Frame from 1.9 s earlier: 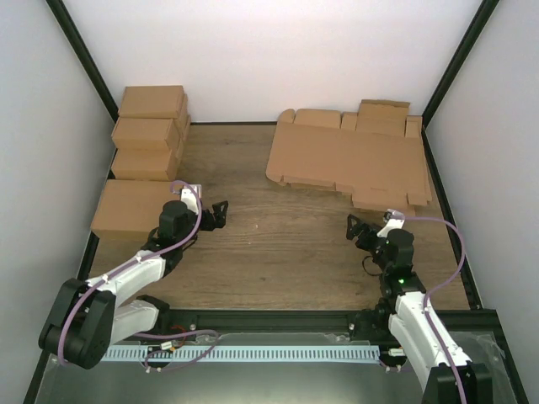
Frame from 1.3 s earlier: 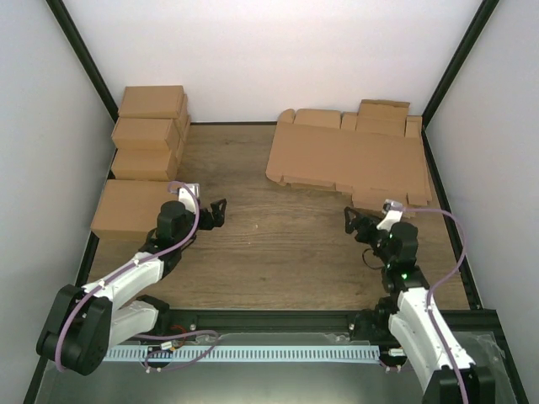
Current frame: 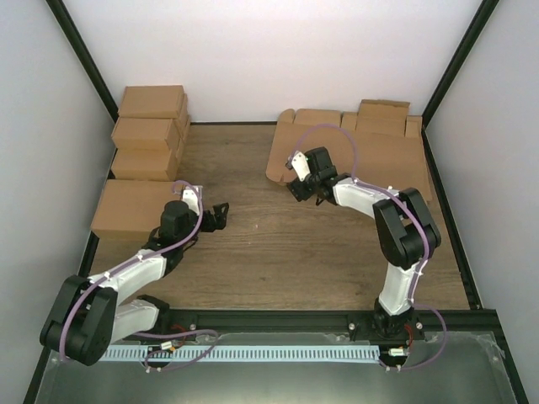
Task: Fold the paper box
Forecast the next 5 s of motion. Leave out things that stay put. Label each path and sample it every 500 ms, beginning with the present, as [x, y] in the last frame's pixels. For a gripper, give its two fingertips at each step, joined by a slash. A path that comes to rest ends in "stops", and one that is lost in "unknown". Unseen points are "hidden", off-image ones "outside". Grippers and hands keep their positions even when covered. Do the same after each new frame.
brown cardboard box blank: [352, 157] [352, 157] [352, 156] [368, 161] [370, 176] [349, 210] [330, 241] stops
robot's left gripper: [203, 203]/[228, 204] [205, 203]/[230, 203] [206, 204]/[231, 204] [206, 203]/[231, 204] [206, 202]/[231, 203] [200, 198]/[225, 198] [192, 211]/[215, 206] [210, 237]/[231, 232] [220, 240]/[241, 237] [223, 239]/[245, 237] [229, 242]/[252, 239]
robot's right gripper: [290, 187]/[306, 173] [290, 186]/[302, 173] [292, 181]/[298, 173] [298, 164]/[299, 164] [323, 130]/[323, 129] [275, 186]/[275, 185] [269, 263]/[282, 249] [280, 260]/[302, 252] [293, 246]/[316, 248] [306, 232]/[327, 239] [314, 231]/[336, 240]

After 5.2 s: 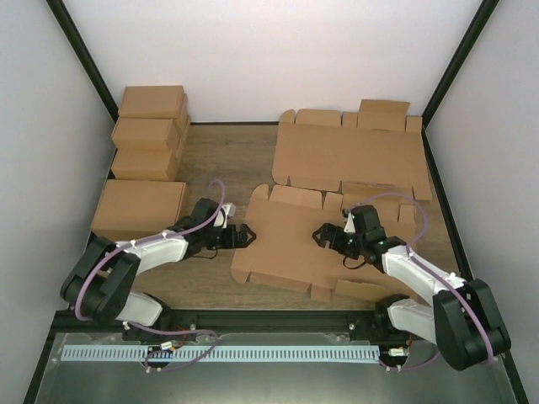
brown cardboard box blank: [330, 242] [328, 239] [325, 237] [324, 235] [322, 235] [321, 234] [315, 232] [285, 228] [267, 217] stops
robot's left gripper: [233, 238]/[256, 236] [238, 238]/[258, 234] [225, 242]/[249, 238] [223, 273]/[245, 258] [231, 282]/[243, 261] [237, 271]/[240, 265] [230, 245]/[230, 244] [202, 224]/[203, 224] [189, 212]/[190, 212] [193, 209]/[194, 209] [195, 208]/[196, 208]
robot's right gripper: [314, 235]/[336, 244] [311, 234]/[333, 244] [309, 233]/[331, 242] [307, 231]/[328, 240] [307, 231]/[328, 240] [307, 231]/[328, 240] [302, 233]/[322, 241] [301, 224]/[322, 228] [316, 219]/[342, 227] [326, 234]/[348, 245] [317, 244]/[334, 253]

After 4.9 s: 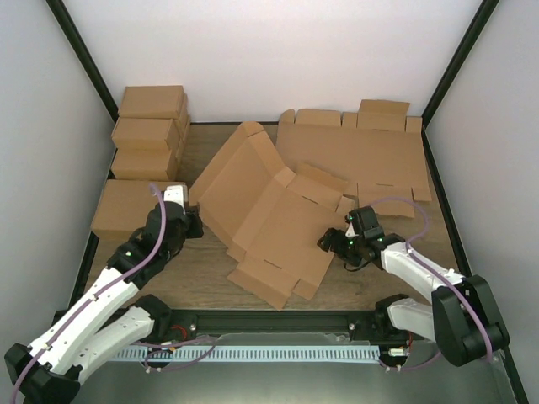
brown cardboard box blank: [269, 215] [265, 214] [262, 209] [258, 204] [257, 196] [282, 154] [289, 136] [263, 156] [276, 135] [269, 139] [256, 149]
robot's left gripper: [195, 208]/[196, 208] [196, 208]/[197, 208] [197, 209]/[199, 209] [199, 210]/[201, 210] [173, 192]/[202, 189] [153, 173]/[186, 174] [117, 151]/[153, 154] [117, 146]/[146, 149] [160, 138]/[196, 137] [155, 100]/[189, 92] [192, 127]/[207, 117]
robot's right gripper: [318, 243]/[338, 253] [319, 246]/[327, 250] [315, 245]/[323, 249] [317, 248]/[317, 248] [320, 211]/[321, 211] [326, 158]/[327, 158] [328, 171]/[328, 170] [347, 161]/[348, 160] [353, 123]/[353, 123] [337, 110]/[337, 110] [325, 113]/[325, 113]

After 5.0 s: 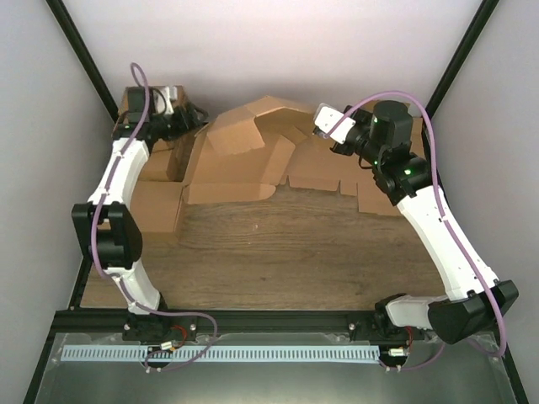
brown cardboard box blank: [256, 148] [256, 164] [268, 191] [277, 211] [258, 221] [260, 246] [281, 276] [285, 282] [286, 285] stops
robot's left gripper: [189, 123]/[205, 113] [241, 183]/[247, 176] [268, 218]/[274, 213] [301, 227]/[308, 218] [195, 203]/[216, 184] [153, 179]/[184, 164] [201, 195]/[225, 193] [245, 224]/[259, 228] [254, 231]/[266, 237] [256, 230]/[271, 239] [267, 226]/[285, 238]
robot's right gripper: [326, 113]/[326, 113] [321, 105]/[321, 105] [325, 128]/[325, 128] [335, 131]/[336, 131] [310, 163]/[310, 163] [275, 187]/[275, 187] [262, 224]/[262, 218] [272, 247]/[275, 232] [279, 243]/[289, 226] [301, 215]/[318, 210] [300, 218]/[314, 214]

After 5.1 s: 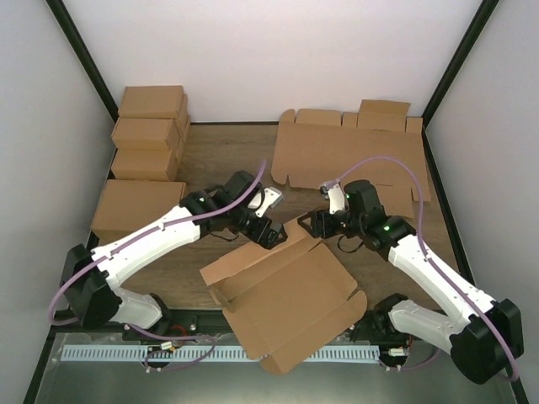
brown cardboard box blank: [285, 290] [282, 293] [282, 293] [282, 292] [280, 288] [283, 284] [284, 276] [284, 252] [281, 237] [275, 242] [280, 247]
robot's left gripper: [263, 222]/[286, 238] [268, 225]/[292, 247] [257, 230]/[281, 253] [260, 226]/[278, 243] [262, 226]/[272, 235] [261, 223]/[267, 227] [256, 215]/[256, 216] [249, 183]/[249, 184] [260, 181]/[260, 181] [263, 183]/[264, 183] [259, 186]/[259, 187]
robot's right gripper: [299, 221]/[313, 217] [296, 223]/[309, 219] [296, 223]/[310, 219] [296, 218]/[311, 214] [303, 210]/[320, 206] [314, 218]/[333, 218] [306, 229]/[325, 229] [296, 244]/[312, 244] [296, 264]/[306, 265] [280, 274]/[289, 274] [289, 254]/[301, 252]

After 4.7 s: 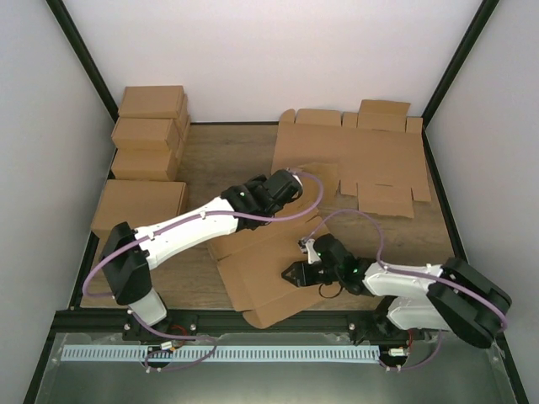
brown cardboard box blank: [277, 244] [282, 248] [281, 250] [280, 251] [281, 252] stops
robot's left gripper: [263, 184]/[263, 184] [259, 186]/[259, 186] [260, 187]/[260, 187] [259, 189]/[259, 189] [267, 195]/[267, 195] [265, 196]/[266, 197] [265, 196]/[265, 197] [265, 195]/[265, 195] [261, 191]/[261, 191] [263, 195]/[263, 195] [259, 191]/[259, 191]
robot's right gripper: [282, 275]/[291, 274] [299, 235]/[312, 234] [310, 204]/[328, 208] [298, 204]/[311, 207] [298, 210]/[308, 212] [322, 194]/[342, 197] [323, 188]/[342, 183] [323, 183]/[327, 181] [315, 189]/[315, 189] [304, 204]/[307, 203] [301, 190]/[303, 190]

